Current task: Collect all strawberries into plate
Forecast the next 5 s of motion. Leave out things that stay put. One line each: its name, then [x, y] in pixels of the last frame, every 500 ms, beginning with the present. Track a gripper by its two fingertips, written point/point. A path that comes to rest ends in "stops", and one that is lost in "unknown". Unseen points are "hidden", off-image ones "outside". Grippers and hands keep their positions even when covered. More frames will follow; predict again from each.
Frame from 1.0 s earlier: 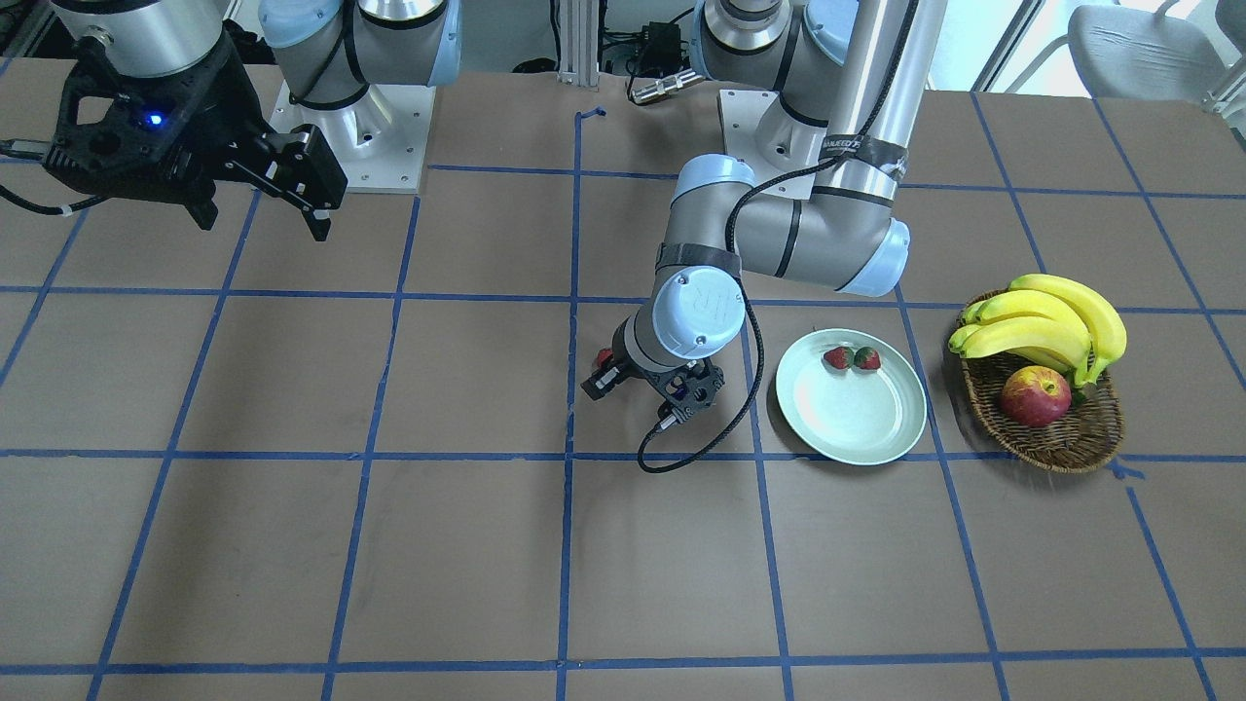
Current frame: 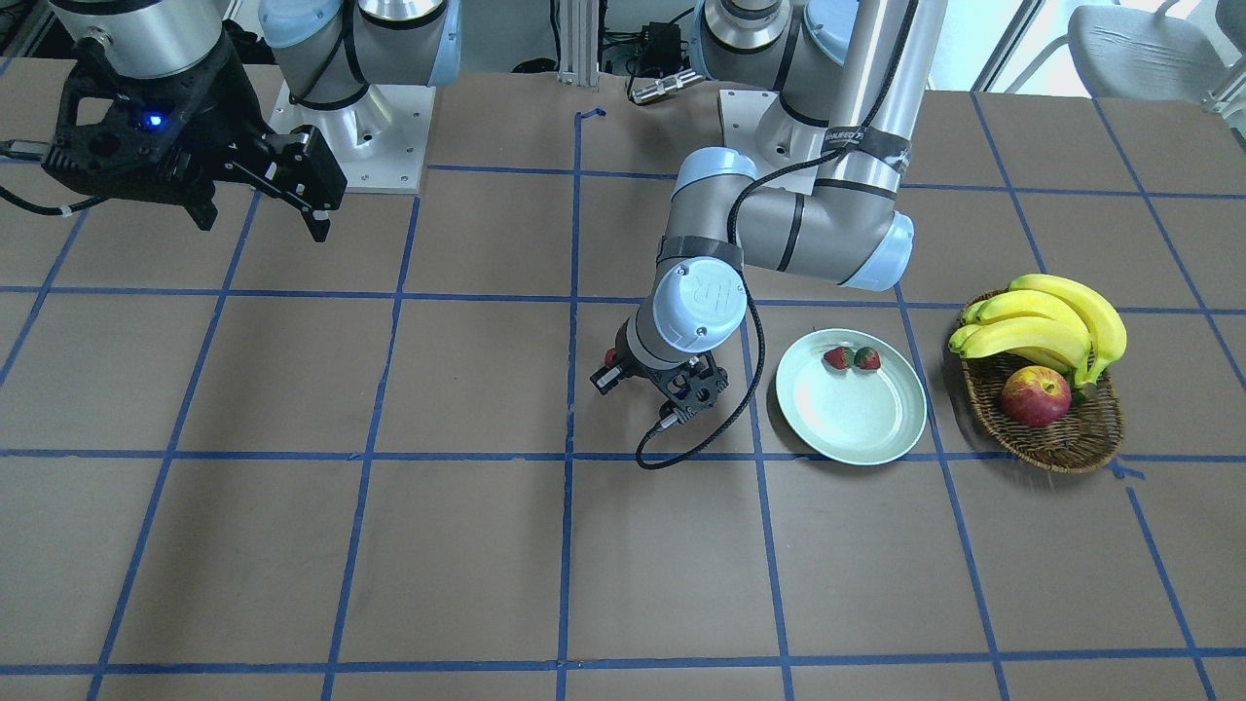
red strawberry: [615, 358] hidden hidden hidden hidden [816, 393] [815, 396] [812, 402] stops
robot's left gripper: [639, 365]/[623, 377] [688, 367]/[668, 375] [767, 336]/[744, 336] [822, 318]/[799, 312] [832, 331]/[811, 320] [834, 362]/[813, 351] [849, 405]/[828, 393] [860, 411]/[821, 388] [866, 399]/[793, 374] [890, 353]/[802, 350] [901, 296]/[807, 302]

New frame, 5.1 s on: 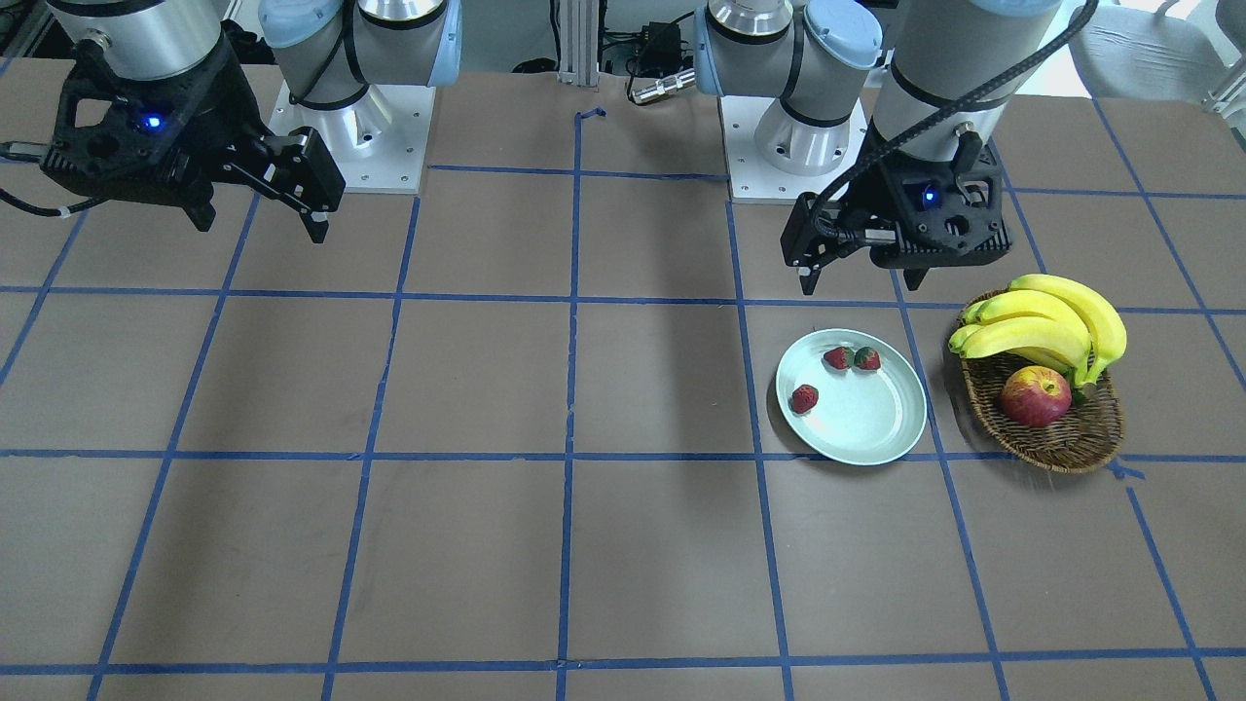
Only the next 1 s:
robot's left gripper: [902, 286]/[808, 292] [889, 247]/[796, 250] [879, 241]/[788, 241]
robot's right gripper: [317, 233]/[214, 222] [319, 240]/[215, 230] [320, 268]/[216, 259]

